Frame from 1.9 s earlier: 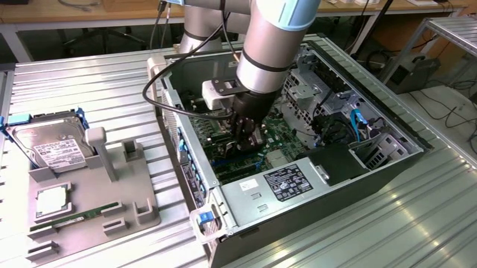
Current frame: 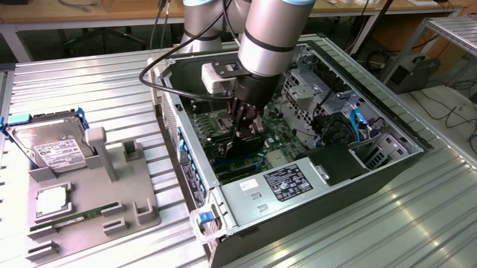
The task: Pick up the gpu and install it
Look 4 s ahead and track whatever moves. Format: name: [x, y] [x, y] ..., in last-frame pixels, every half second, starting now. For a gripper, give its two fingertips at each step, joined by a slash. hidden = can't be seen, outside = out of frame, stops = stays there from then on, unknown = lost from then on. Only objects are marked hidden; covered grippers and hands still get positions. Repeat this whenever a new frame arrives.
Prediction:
gripper: [234, 137]/[236, 140] [234, 138]/[234, 138] [234, 139]/[234, 139] [234, 140]/[234, 140] [234, 141]/[234, 141] [234, 142]/[234, 142] [233, 143]/[234, 143] [234, 139]/[234, 139] [236, 130]/[236, 130]

